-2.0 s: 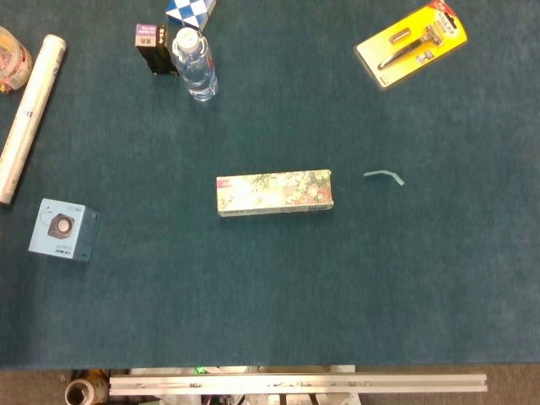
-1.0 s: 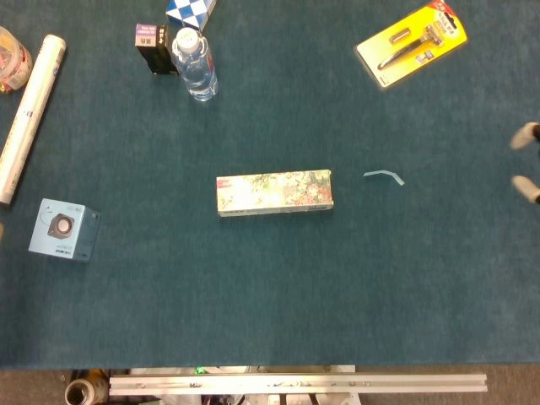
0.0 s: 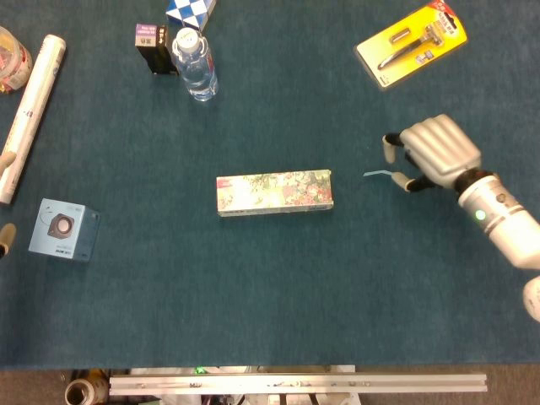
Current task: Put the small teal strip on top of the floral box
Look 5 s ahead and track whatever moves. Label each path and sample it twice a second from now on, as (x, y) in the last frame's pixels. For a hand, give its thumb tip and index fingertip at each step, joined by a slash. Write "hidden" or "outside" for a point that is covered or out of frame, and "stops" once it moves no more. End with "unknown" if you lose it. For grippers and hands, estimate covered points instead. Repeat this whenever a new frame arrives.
small teal strip: (385, 175) (385, 175) (385, 175) (385, 173) (373, 176) (339, 182) (302, 184) (291, 175) (277, 178) (270, 183) (273, 183)
left robot hand: (11, 225)/(14, 154) (9, 227)/(13, 156) (8, 228)/(11, 157) (7, 228)/(9, 158) (6, 229)/(8, 158) (5, 231)/(7, 159) (4, 232)/(5, 160) (5, 232)/(5, 160) (3, 232)/(4, 161) (3, 235)/(3, 164) (4, 236)/(6, 165)
right robot hand: (393, 175)/(391, 162) (381, 176)/(380, 165) (374, 176)/(375, 169) (373, 175)/(375, 170) (359, 176)/(363, 172) (325, 177)/(331, 174) (288, 176)/(295, 172) (276, 168)/(282, 165) (263, 173)/(269, 169) (258, 181)/(261, 173) (262, 183)/(253, 158)

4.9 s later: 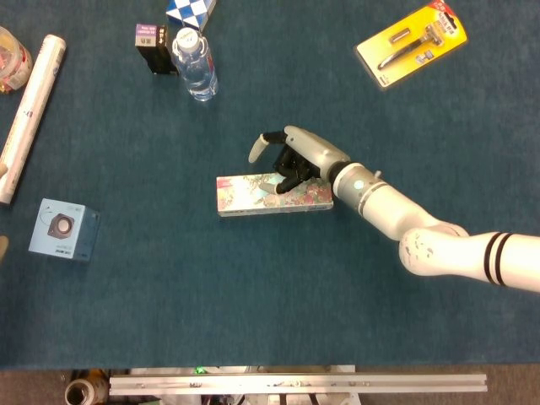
right robot hand: (260, 186)/(251, 161) (271, 175)/(261, 144) (293, 149)/(282, 133) (303, 147)/(297, 153) (293, 160)/(291, 166) (286, 163)/(284, 168) (284, 169)/(283, 172) (284, 173)/(282, 174) (284, 175)/(281, 175) (285, 169)/(283, 172) (288, 165)/(286, 170)

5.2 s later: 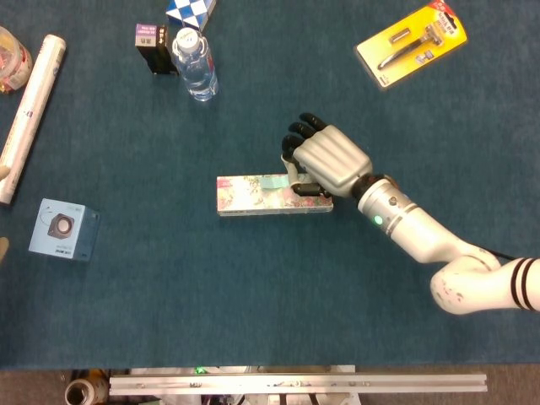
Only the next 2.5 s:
left robot hand: (5, 238)/(9, 168) (3, 240)/(6, 170) (1, 240)/(3, 169) (1, 239)/(2, 168) (0, 235)/(1, 163) (0, 230)/(0, 158)
right robot hand: (290, 165)/(288, 170) (288, 171)/(285, 173) (289, 172)/(286, 174) (295, 166)/(292, 167) (358, 149)/(361, 132) (440, 142)/(456, 96)

